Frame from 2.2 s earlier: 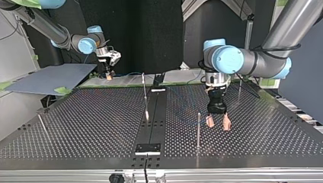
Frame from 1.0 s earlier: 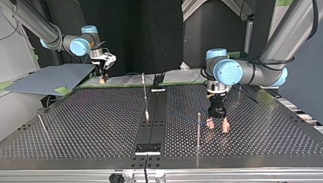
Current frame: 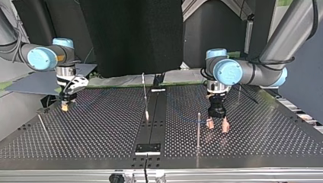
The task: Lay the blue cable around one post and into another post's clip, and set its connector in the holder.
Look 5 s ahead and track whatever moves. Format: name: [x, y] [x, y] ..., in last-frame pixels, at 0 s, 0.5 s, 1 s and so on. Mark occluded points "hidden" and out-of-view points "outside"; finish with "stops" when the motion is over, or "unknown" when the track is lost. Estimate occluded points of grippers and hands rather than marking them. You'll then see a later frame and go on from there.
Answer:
blue cable: [165, 99] [162, 99] [160, 98] [157, 98] stops
robot's right gripper: [69, 105] [50, 107] [51, 97] [39, 99] [27, 97] [37, 101] [40, 104] [46, 104] [40, 102] stops

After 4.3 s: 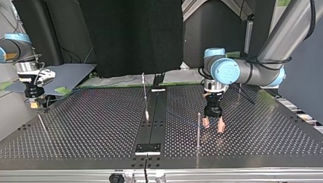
robot's right gripper: [38, 103] [41, 103] [40, 106] [43, 107] stops

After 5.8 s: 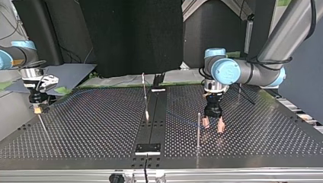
robot's left gripper: [212, 123] [212, 123] [212, 122] [212, 122] [212, 120] [210, 119] [211, 114] [205, 110] [211, 103] [213, 100] [217, 107]

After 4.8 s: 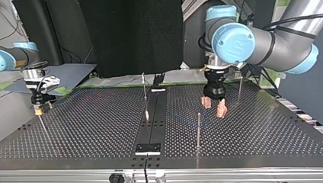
robot's left gripper: [214, 104] [218, 112] [216, 112] [216, 110] [216, 111] [207, 114] [205, 113] [198, 108] [184, 96] [180, 86] [176, 73]

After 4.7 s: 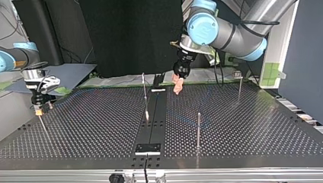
robot's left gripper: [177, 80] [179, 70] [182, 61] [184, 53] [186, 50] [187, 55] [186, 60] [186, 64] [192, 62] stops
robot's right gripper: [44, 109] [44, 109] [44, 109] [44, 110] [46, 110] [46, 110] [48, 110] [49, 110] [51, 110] [54, 110] [58, 106]

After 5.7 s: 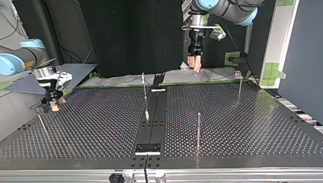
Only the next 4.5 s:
robot's left gripper: [194, 62] [195, 63] [195, 63] [195, 63] [196, 61] [195, 60] [194, 58] [194, 57] stops
robot's right gripper: [58, 105] [60, 103] [61, 101] [73, 103] [92, 95] [110, 82] [126, 70] [138, 63] [146, 57] [144, 58]

